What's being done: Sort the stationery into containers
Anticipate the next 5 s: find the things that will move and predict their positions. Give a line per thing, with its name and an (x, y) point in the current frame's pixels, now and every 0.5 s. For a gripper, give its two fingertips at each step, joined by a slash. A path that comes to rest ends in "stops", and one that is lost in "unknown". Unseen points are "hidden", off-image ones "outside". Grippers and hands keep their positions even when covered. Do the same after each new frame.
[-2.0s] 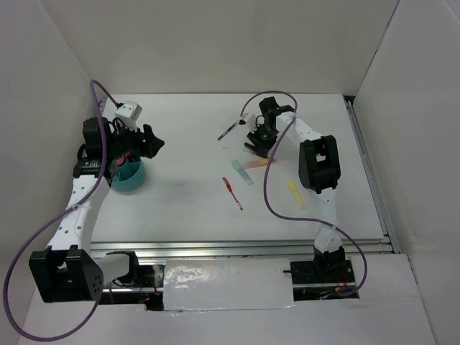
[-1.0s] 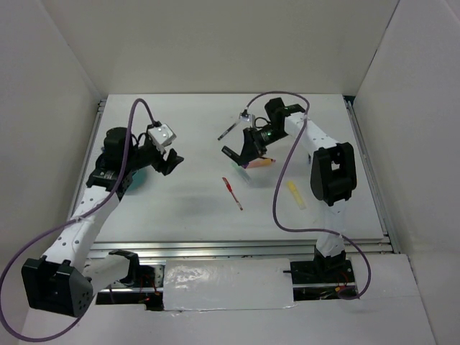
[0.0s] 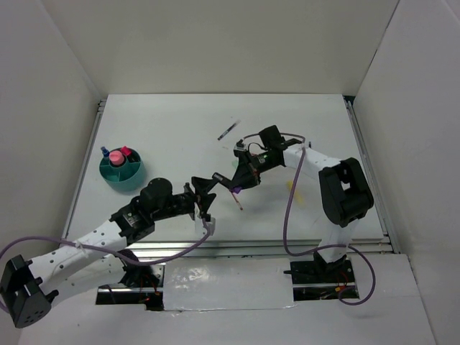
black highlighter with purple cap: (226, 183) (226, 179) (224, 176) (223, 175) (222, 175) (221, 174) (217, 176) (174, 154) (137, 138) (128, 139) (128, 144)
robot's left gripper: (218, 181)/(217, 194) (231, 191)/(230, 203) (232, 179)/(233, 190) (231, 180)/(233, 188) (231, 179)/(232, 186) (230, 178)/(231, 182) (226, 184)/(227, 188) (198, 139)/(201, 144) (137, 120)/(141, 121) (121, 124)/(125, 125) (121, 127)/(125, 127)
robot's right gripper: (229, 187)/(230, 189) (228, 179)/(229, 183) (223, 177)/(225, 181) (221, 178)/(222, 182) (220, 178)/(221, 182) (220, 177)/(221, 181) (221, 168)/(227, 187) (246, 144)/(254, 158) stops

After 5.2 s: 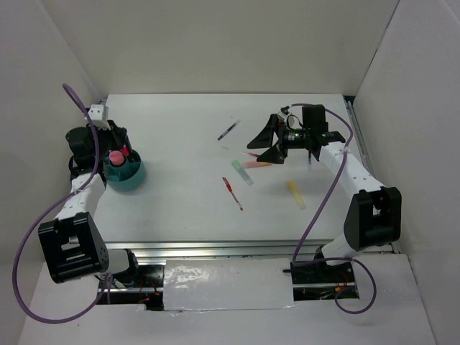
yellow highlighter: (296, 195) (296, 195) (296, 195) (296, 195) (296, 195) (296, 195) (287, 185) (244, 170) (218, 182) (212, 183) (205, 184)
robot's left gripper: (120, 128)/(124, 128) (121, 133)/(125, 133) (114, 135)/(127, 134) (126, 119)/(139, 125) (139, 140)/(152, 149) (140, 146)/(153, 154) (143, 149)/(156, 154) (172, 154)/(178, 158) (192, 161)/(195, 170) (195, 161)/(197, 170) (198, 164)/(199, 171)
robot's right gripper: (247, 146)/(256, 159) (247, 148)/(256, 160) (249, 150)/(260, 159) (278, 165)/(290, 164) (297, 193)/(308, 189) (297, 202)/(306, 199) (292, 198)/(294, 196) (235, 184)/(235, 181) (217, 199)/(217, 197) (212, 197)/(212, 195) (206, 194)/(206, 192)

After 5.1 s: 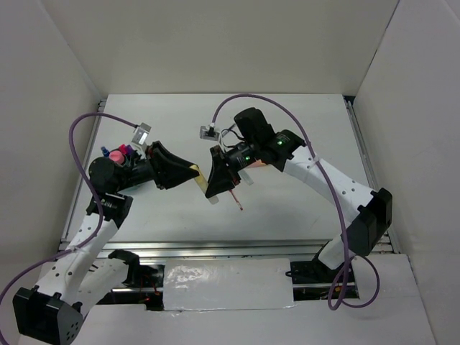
yellow highlighter: (204, 184) (172, 167) (115, 170) (101, 169) (100, 163) (103, 164) (108, 170) stops
green highlighter: (242, 172) (242, 172) (242, 172) (242, 172) (242, 172) (242, 172) (242, 172) (242, 172) (242, 173) (243, 175) (217, 177)
robot's left gripper: (198, 166)/(199, 171) (163, 153)/(166, 155) (105, 156)/(109, 156) (90, 155)/(94, 154) (89, 149)/(93, 148) (93, 152)/(97, 151) (92, 157)/(104, 154) (85, 139)/(100, 139) (96, 133)/(113, 137) (108, 138)/(124, 143) (159, 154)/(168, 163)
robot's right gripper: (205, 195)/(204, 193) (210, 179)/(213, 171) (224, 171)/(230, 165) (230, 176)/(235, 169) (233, 177)/(239, 170) (235, 171)/(241, 165) (238, 166)/(248, 161) (243, 169)/(253, 165) (238, 175)/(245, 171) (242, 176)/(244, 174) (205, 174)/(206, 172)

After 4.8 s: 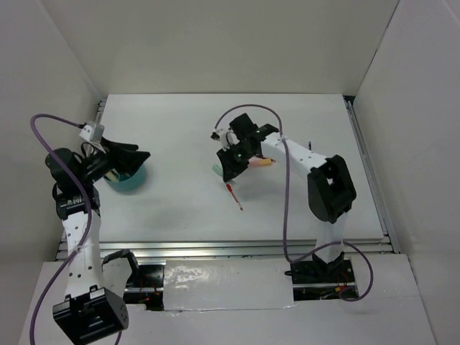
green highlighter: (224, 176) (206, 179) (196, 179) (193, 176) (131, 163) (99, 165) (97, 163) (105, 167) (107, 169) stops
robot's left gripper: (138, 146)/(149, 152) (175, 157)/(182, 168) (185, 162)/(186, 165) (182, 161)/(184, 163) (114, 149)/(118, 148) (85, 156)/(89, 154) (83, 154)/(87, 153) (88, 153)/(96, 151) (81, 147)/(93, 144) (83, 141)/(97, 140) (83, 141)/(97, 140)
robot's right gripper: (224, 181)/(226, 179) (196, 184)/(196, 182) (195, 184)/(195, 182) (194, 186)/(194, 178) (209, 164)/(215, 157) (215, 164)/(222, 157) (219, 165)/(227, 158) (227, 165)/(239, 158) (242, 155)/(258, 154) (249, 161)/(266, 164) (248, 161)/(265, 165)

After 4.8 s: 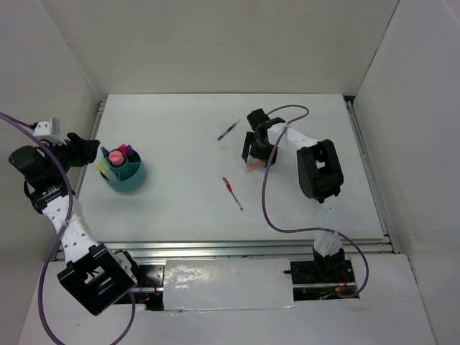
orange highlighter: (257, 165) (258, 165) (259, 176) (242, 180) (206, 169) (195, 175) (195, 172) (195, 172) (186, 169) (155, 168) (105, 170)
robot's left gripper: (83, 141)/(97, 140) (84, 141)/(98, 140) (87, 142)/(100, 141) (124, 143)/(134, 146) (174, 153)/(182, 157) (182, 159)/(189, 162) (185, 161)/(188, 162) (182, 160)/(189, 162) (186, 158)/(188, 159) (131, 149)/(135, 149) (94, 159)/(97, 157)
robot's right gripper: (247, 162)/(265, 166) (252, 163)/(266, 167) (259, 174)/(265, 175) (240, 179)/(245, 178) (202, 174)/(206, 170) (196, 178)/(200, 173) (196, 177)/(201, 172) (194, 178)/(199, 173) (192, 177)/(197, 171) (209, 159)/(226, 148) (210, 162)/(226, 153)

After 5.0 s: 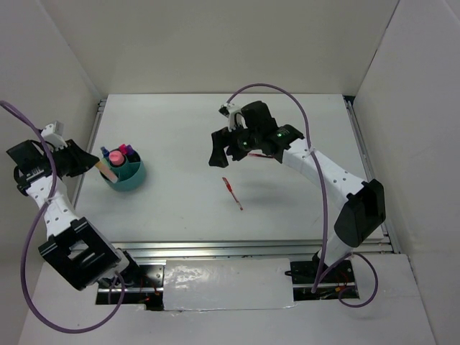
red pen: (232, 193) (232, 193) (232, 193) (232, 193) (232, 193) (232, 193) (232, 193) (232, 193) (230, 194) (222, 191) (210, 182)
robot's left gripper: (94, 159)/(97, 157) (90, 153)/(93, 152) (94, 157)/(98, 156) (92, 160)/(104, 156) (74, 146)/(94, 143) (70, 140)/(92, 139) (79, 138)/(100, 139) (85, 140)/(106, 140) (100, 141)/(119, 142) (172, 162)/(183, 168) (188, 151)/(197, 156)
robot's right gripper: (210, 162)/(226, 153) (211, 163)/(226, 154) (212, 163)/(227, 154) (214, 162)/(229, 153) (223, 175)/(234, 169) (236, 192)/(246, 186) (236, 192)/(245, 187) (229, 195)/(238, 190) (232, 195)/(232, 195) (213, 173)/(213, 173) (206, 175)/(206, 175)

